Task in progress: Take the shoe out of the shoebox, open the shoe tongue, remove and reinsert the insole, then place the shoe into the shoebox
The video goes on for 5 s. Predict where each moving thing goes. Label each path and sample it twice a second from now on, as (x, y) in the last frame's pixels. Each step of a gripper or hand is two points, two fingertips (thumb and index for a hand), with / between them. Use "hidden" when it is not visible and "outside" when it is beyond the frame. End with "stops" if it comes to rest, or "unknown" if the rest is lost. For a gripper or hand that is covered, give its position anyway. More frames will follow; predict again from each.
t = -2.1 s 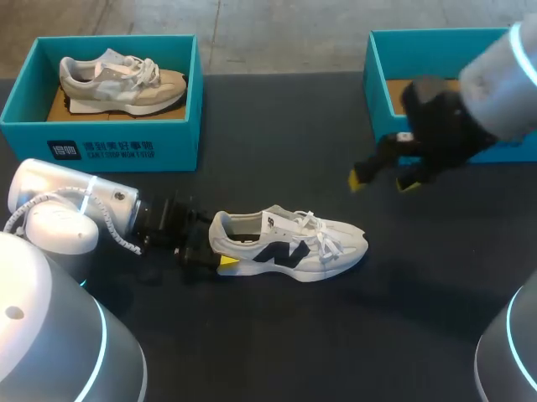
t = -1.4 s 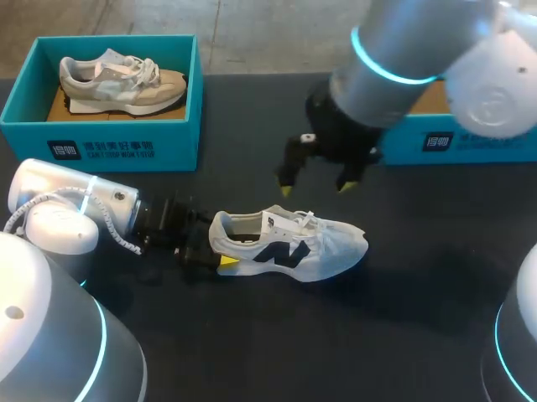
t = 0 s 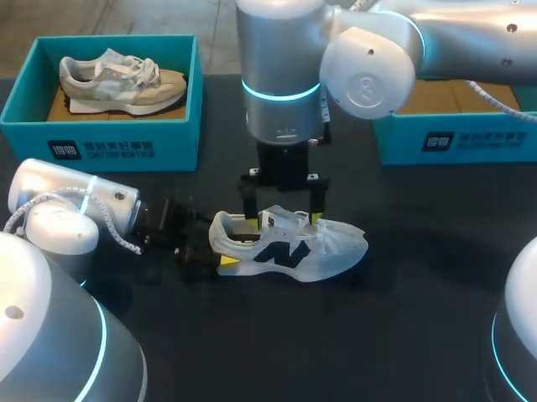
hand on the left: outside outside outside outside outside outside outside outside (10, 202)/(13, 209) (14, 203)/(17, 211) (99, 210)/(103, 221)
robot's right gripper: (260, 227)/(308, 223) (260, 227)/(308, 223) (262, 220)/(309, 216) (253, 222)/(299, 218) (256, 228)/(300, 223) (280, 226)/(307, 224) (309, 220)/(310, 220) (336, 218)/(338, 218) (360, 228)/(361, 228) (366, 239)/(368, 239) (358, 235)/(389, 236)

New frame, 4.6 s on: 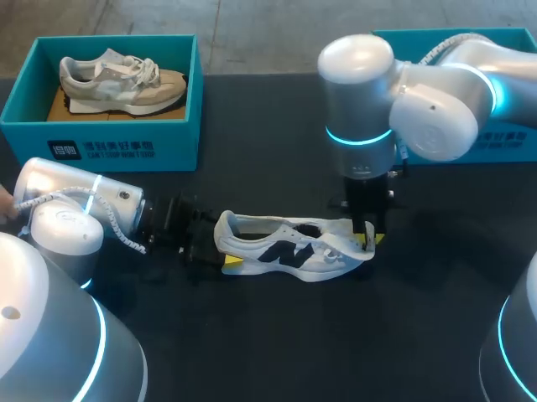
hand on the left: (16, 203)/(18, 212) (120, 211)/(125, 224) (121, 203)/(129, 208) (96, 190)/(108, 186) (45, 198)/(52, 196) (44, 199)/(50, 204) (48, 193)/(54, 202) (35, 197)/(40, 207) (12, 209)/(16, 216) (7, 218)/(14, 226) (13, 223)/(25, 234)
hand on the right: outside outside outside outside (24, 154)/(33, 155) (43, 181)/(52, 192) (51, 189)/(59, 202) (53, 189)/(59, 201) (53, 188)/(57, 200) (56, 186)/(60, 198) (62, 184)/(66, 195)
robot's right gripper: (367, 240)/(373, 240) (354, 233)/(392, 233) (342, 214)/(388, 213) (326, 196)/(369, 180) (318, 200)/(348, 167) (316, 199)/(340, 163) (314, 203)/(318, 183) (306, 191)/(306, 191) (283, 203)/(283, 203) (275, 217)/(275, 217) (274, 224)/(274, 224)

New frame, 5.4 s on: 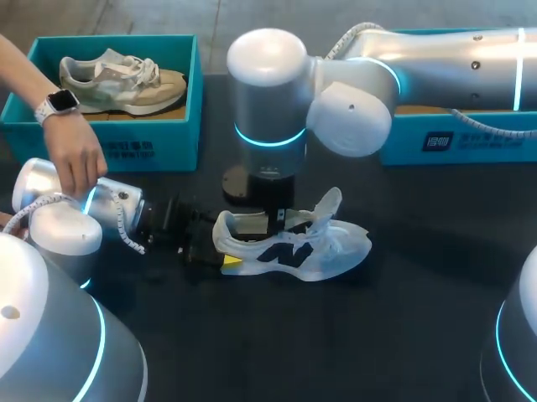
hand on the left: (16, 220)/(25, 234) outside (6, 196)/(8, 204) (39, 199)/(46, 204) (50, 194)/(58, 202) (44, 190)/(50, 204) (32, 201)/(34, 214) outside outside outside outside
hand on the right: (65, 184)/(70, 197) (60, 185)/(67, 197) (62, 183)/(69, 196) (59, 182)/(67, 196) (58, 182)/(66, 195) (63, 178)/(72, 192) (58, 176)/(69, 194) (47, 171)/(63, 188) outside outside outside
robot's right gripper: (278, 232)/(278, 232) (275, 243)/(275, 243) (272, 247)/(274, 236) (273, 253)/(276, 239) (276, 248)/(277, 244) (280, 248)/(280, 248) (289, 252)/(289, 252) (287, 242)/(287, 242) (279, 246)/(280, 242) (276, 251)/(279, 237) (274, 252)/(276, 241)

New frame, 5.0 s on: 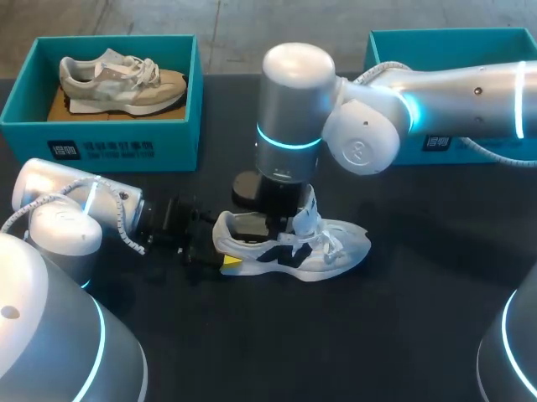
black insole: (290, 249) (290, 249) (290, 249) (290, 247) (290, 246) (291, 243) (292, 239) (290, 233) (282, 230) (272, 229) (272, 229)
robot's right gripper: (274, 252)/(276, 241) (271, 256)/(274, 246) (272, 248)/(272, 247) (273, 247)/(273, 247) (278, 242)/(278, 242) (287, 234)/(287, 234) (295, 227)/(295, 227) (289, 216)/(289, 216) (280, 210)/(280, 210) (266, 211)/(266, 208) (266, 212)/(269, 196)

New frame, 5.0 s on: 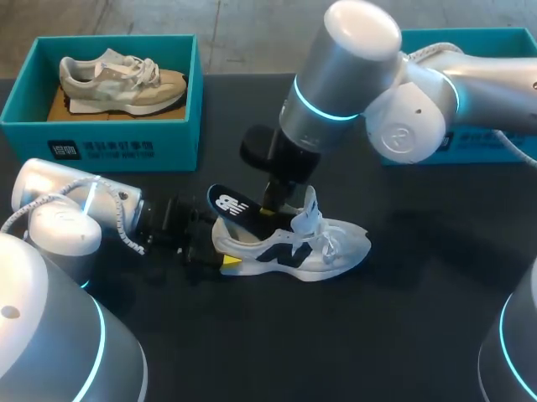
robot's right gripper: (266, 212)/(269, 196) (264, 210)/(268, 195) (260, 207)/(260, 205) (260, 203)/(260, 203) (271, 185)/(271, 185) (283, 165)/(283, 165) (284, 158)/(284, 158) (284, 163)/(284, 163) (281, 164)/(281, 164) (265, 178)/(265, 178) (261, 194)/(261, 192)

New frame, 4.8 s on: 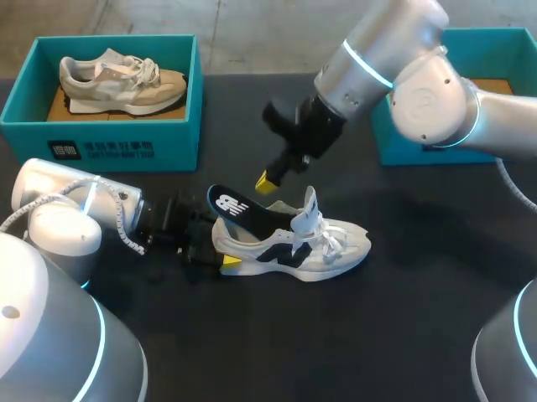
black insole: (272, 229) (272, 229) (272, 229) (272, 229) (272, 229) (271, 227) (265, 221) (258, 207) (257, 187) (260, 176) (263, 172)
robot's right gripper: (260, 189)/(260, 189) (262, 197)/(262, 193) (258, 204)/(257, 198) (254, 209)/(253, 203) (249, 215)/(249, 210) (250, 218)/(250, 217) (242, 210)/(242, 209) (235, 193)/(235, 193) (234, 170)/(234, 169) (238, 150)/(239, 149) (245, 152)/(245, 152)

